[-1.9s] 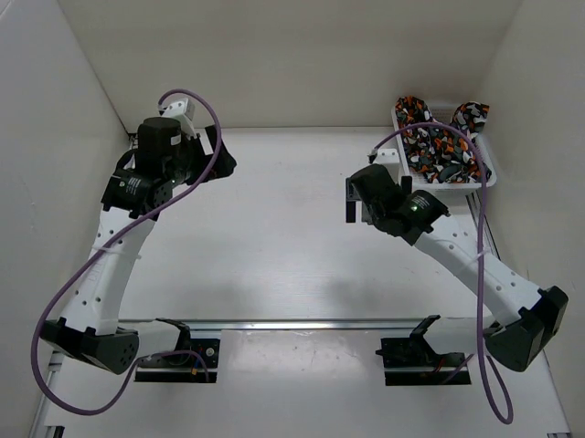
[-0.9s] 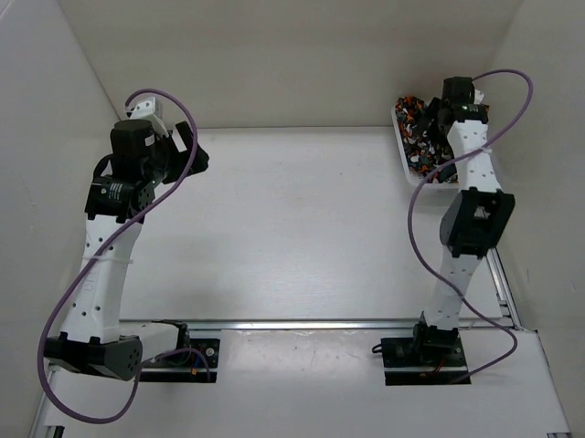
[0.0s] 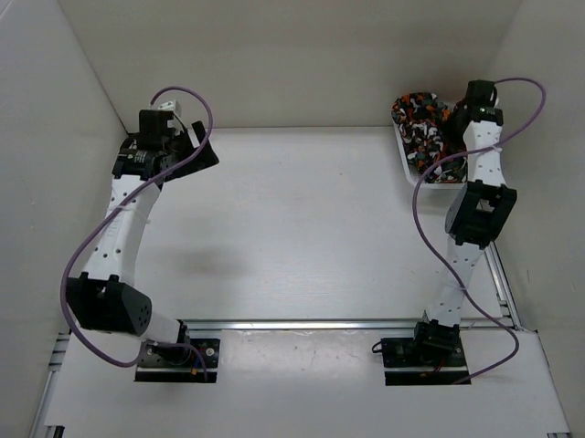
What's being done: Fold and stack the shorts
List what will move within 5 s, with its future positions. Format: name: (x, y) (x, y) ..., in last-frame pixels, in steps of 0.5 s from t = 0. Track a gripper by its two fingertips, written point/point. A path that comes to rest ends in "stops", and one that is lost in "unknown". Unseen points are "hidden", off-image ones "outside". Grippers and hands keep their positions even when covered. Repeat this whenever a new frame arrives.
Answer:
orange camouflage shorts: (433, 138) (427, 130) (307, 198) (262, 251) (254, 264) (252, 262) (246, 259) (236, 221) (256, 140) (218, 186) (211, 201)
robot's left gripper: (188, 170)/(217, 160) (169, 170)/(199, 158) (148, 175)/(181, 162) (172, 230)/(200, 214) (174, 271)/(193, 248) (185, 252)/(185, 252) (181, 235)/(181, 235) (177, 157)/(177, 157) (173, 113)/(173, 113) (181, 118)/(181, 118) (182, 136)/(182, 136)
robot's right gripper: (443, 139)/(443, 139) (425, 51)/(425, 51) (350, 103)/(359, 101) (342, 212)/(368, 215) (315, 255)/(343, 253) (300, 281)/(328, 276) (307, 285)/(310, 284) (329, 171)/(329, 171) (372, 123)/(372, 123) (401, 131)/(401, 131) (274, 264)/(299, 251)

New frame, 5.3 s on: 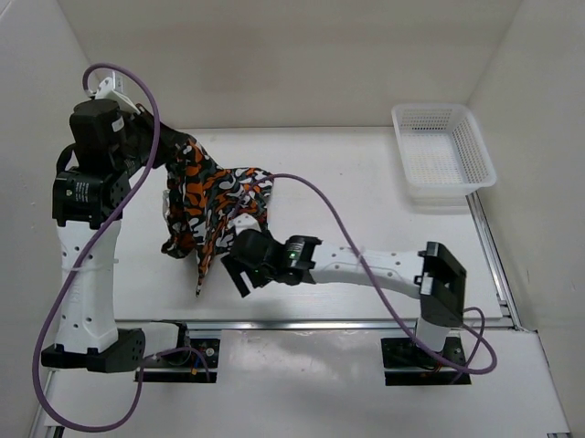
orange camouflage shorts: (210, 205) (214, 200) (217, 190) (258, 181) (298, 198) (302, 214) (303, 222) (303, 221) (302, 218) (302, 219) (295, 213)
robot's left gripper: (185, 136)/(185, 136) (190, 128)/(190, 128) (190, 127)/(190, 127) (225, 123)/(225, 123) (249, 243)/(249, 243) (247, 248)/(247, 248) (246, 248)/(246, 248) (245, 247)/(245, 247) (244, 247)/(244, 247) (244, 244)/(244, 244) (242, 243)/(242, 243)
robot's right gripper: (239, 283)/(264, 267) (203, 279)/(227, 268) (260, 245)/(260, 245) (370, 151)/(370, 151) (373, 251)/(398, 261) (357, 276)/(373, 296) (359, 280)/(367, 299) (359, 268)/(363, 285) (367, 273)/(368, 275) (369, 266)/(377, 288) (370, 268)/(370, 268)

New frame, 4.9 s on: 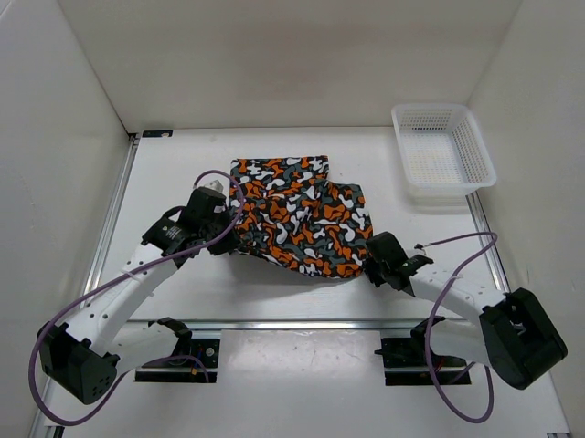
orange camouflage shorts: (300, 217) (283, 204) (252, 201) (178, 239) (195, 235) (227, 218) (224, 224) (226, 224) (226, 221) (224, 213) (224, 212)
robot's left gripper: (243, 244)/(243, 244) (237, 216)/(237, 216) (198, 143)/(198, 143) (157, 148)/(157, 148) (203, 147)/(203, 147) (204, 152)/(204, 152) (215, 156)/(215, 156) (218, 159)/(218, 159) (231, 152)/(231, 152) (235, 138)/(235, 138) (235, 139)/(235, 139)
robot's right gripper: (365, 265)/(366, 268) (386, 231)/(386, 231) (464, 144)/(464, 144) (553, 116)/(553, 116) (368, 160)/(368, 160) (366, 144)/(366, 144) (376, 188)/(376, 188) (374, 193)/(374, 193) (257, 276)/(284, 258) (251, 284)/(276, 271) (271, 264)/(297, 258)

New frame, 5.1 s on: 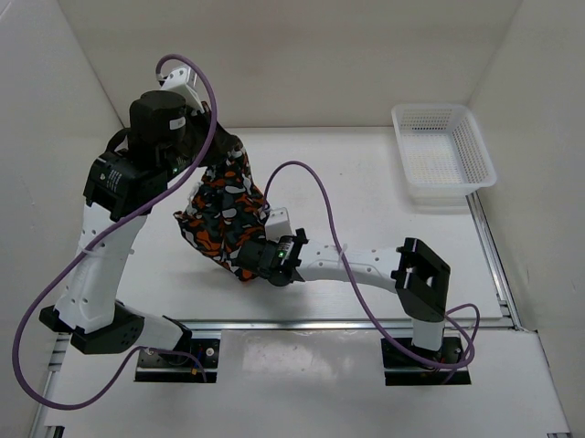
orange camouflage shorts: (224, 212) (224, 212) (224, 212) (232, 213) (264, 199) (337, 176) (289, 188) (285, 194) (283, 163) (305, 130) (275, 189)
robot's left gripper: (235, 140)/(235, 140) (236, 141)/(236, 141) (236, 144)/(236, 144) (236, 146)/(236, 146) (245, 128)/(245, 128) (263, 113)/(263, 113) (225, 105)/(225, 105) (219, 116)/(219, 116) (227, 90)/(227, 90) (212, 85)/(212, 85) (189, 235)/(214, 217)
robot's right gripper: (277, 263)/(303, 257) (275, 262)/(299, 256) (277, 258)/(286, 256) (300, 256)/(300, 256) (368, 206)/(368, 206) (470, 137)/(470, 137) (428, 124)/(428, 124) (381, 132)/(381, 132) (371, 110)/(371, 110) (393, 95)/(393, 95) (303, 287)/(318, 274)

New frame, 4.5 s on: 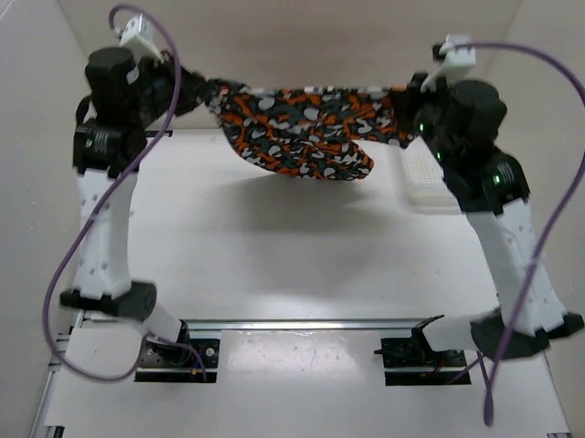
orange camouflage shorts: (306, 128) (276, 187) (258, 224) (259, 224) (260, 224) (275, 228) (277, 222) (276, 214) (275, 208) (276, 206) (277, 203)
robot's left gripper: (212, 85)/(212, 85) (189, 235)/(214, 217) (186, 267)/(205, 246) (195, 286)/(214, 264) (196, 282)/(214, 262) (193, 275)/(215, 255) (205, 255)/(209, 252) (174, 229)/(197, 211) (197, 283)/(216, 261) (210, 256)/(210, 256) (213, 255)/(213, 254)
robot's right gripper: (393, 95)/(393, 95) (303, 288)/(318, 275) (315, 272)/(336, 271) (336, 283)/(350, 299) (345, 285)/(345, 285) (379, 266)/(381, 269) (377, 257)/(393, 277) (374, 261)/(391, 281) (367, 265)/(383, 285) (359, 271)/(371, 294) (356, 257)/(364, 279)

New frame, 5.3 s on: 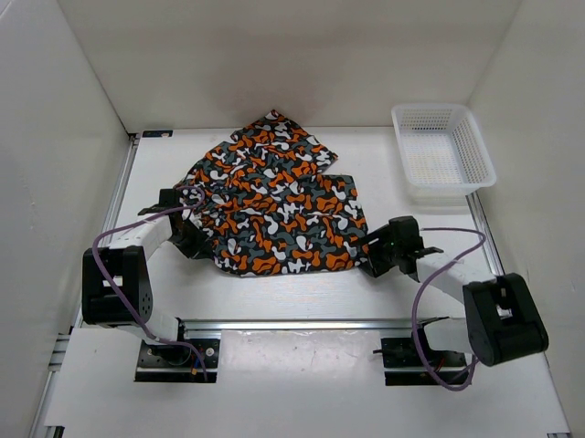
orange camouflage shorts: (277, 203) (276, 203) (276, 201) (283, 183) (284, 176) (321, 199) (304, 221) (296, 218) (290, 231) (288, 243) (288, 249)
robot's left gripper: (213, 255)/(213, 254) (213, 255)/(214, 254) (212, 254)/(213, 254) (206, 217)/(206, 217) (175, 155)/(175, 155) (188, 157)/(189, 157) (221, 164)/(221, 163) (224, 159)/(225, 158) (214, 186)/(214, 185) (205, 217)/(205, 217) (185, 232)/(205, 215)
robot's right gripper: (352, 245)/(359, 264) (348, 233)/(355, 252) (356, 242)/(356, 242) (375, 217)/(375, 217) (455, 136)/(455, 136) (481, 93)/(481, 93) (381, 117)/(381, 117) (371, 134)/(371, 134) (360, 206)/(360, 206) (348, 272)/(348, 272) (326, 297)/(355, 292)

